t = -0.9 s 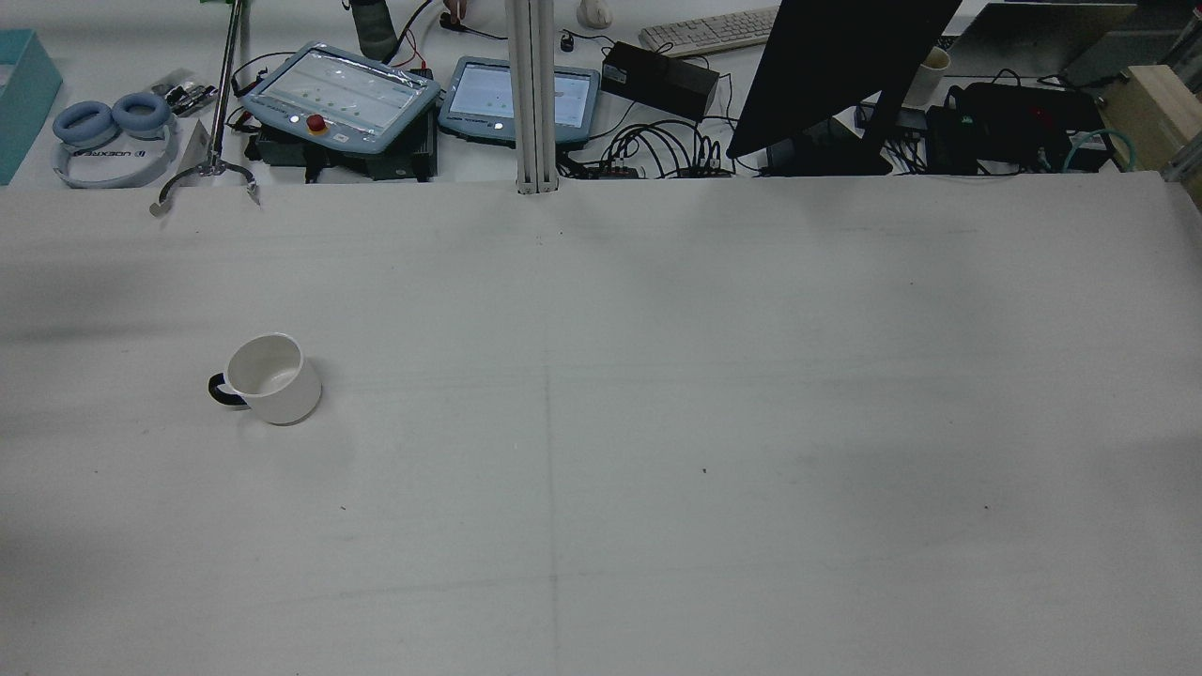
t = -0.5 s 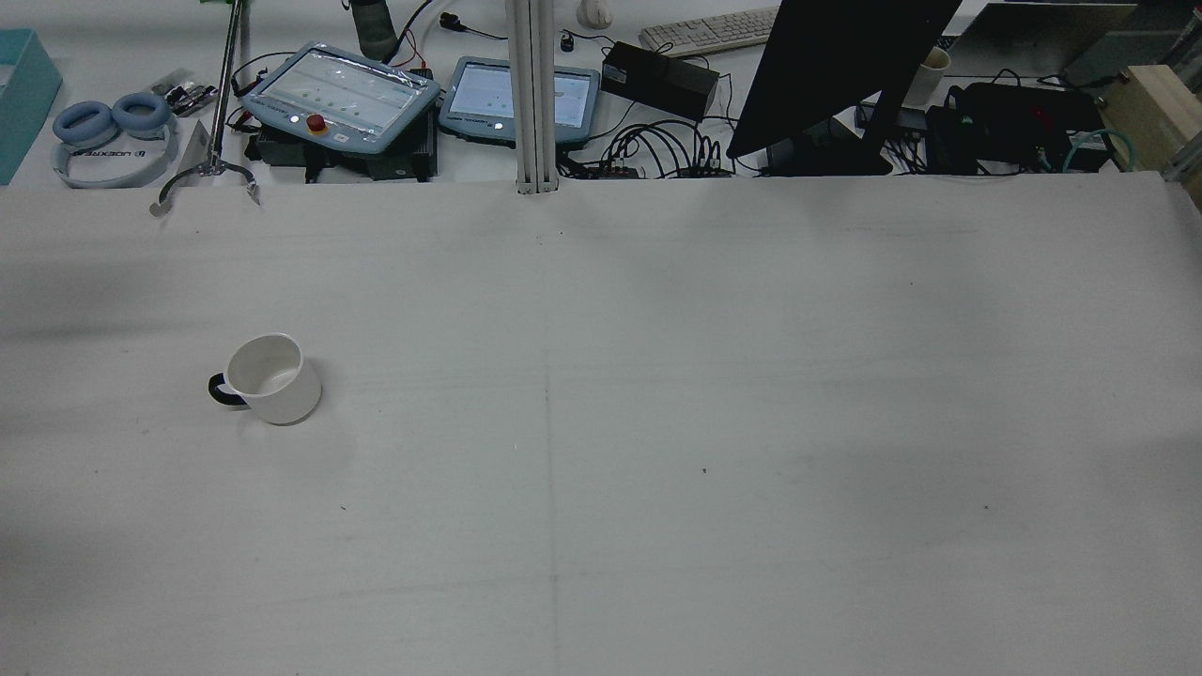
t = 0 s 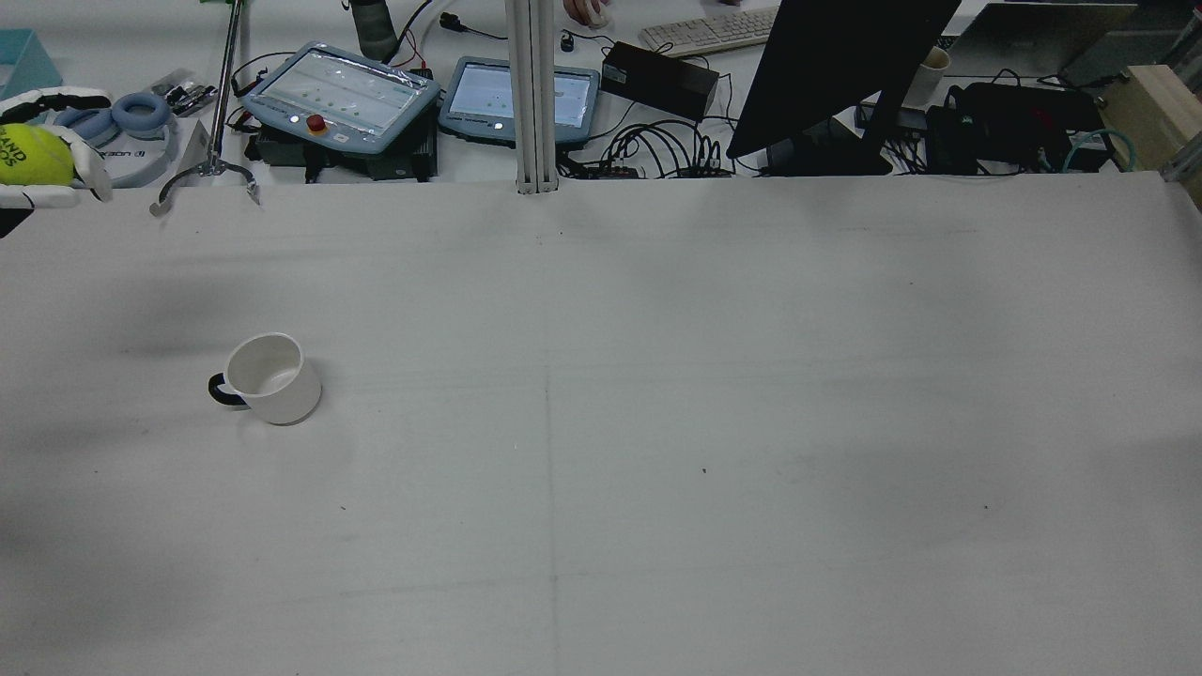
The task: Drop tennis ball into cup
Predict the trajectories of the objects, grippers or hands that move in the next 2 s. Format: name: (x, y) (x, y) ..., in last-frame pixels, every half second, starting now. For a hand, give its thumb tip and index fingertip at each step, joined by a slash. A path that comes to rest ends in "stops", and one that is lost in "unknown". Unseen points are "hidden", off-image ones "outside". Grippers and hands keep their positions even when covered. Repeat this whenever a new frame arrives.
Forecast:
yellow tennis ball: (32, 158) (202, 246) (230, 291) (253, 345) (270, 373)
black and white robot hand: (77, 195)/(107, 101) (243, 281)/(276, 195) (268, 322)/(299, 235) (266, 327)/(301, 240) (171, 235)/(205, 149)

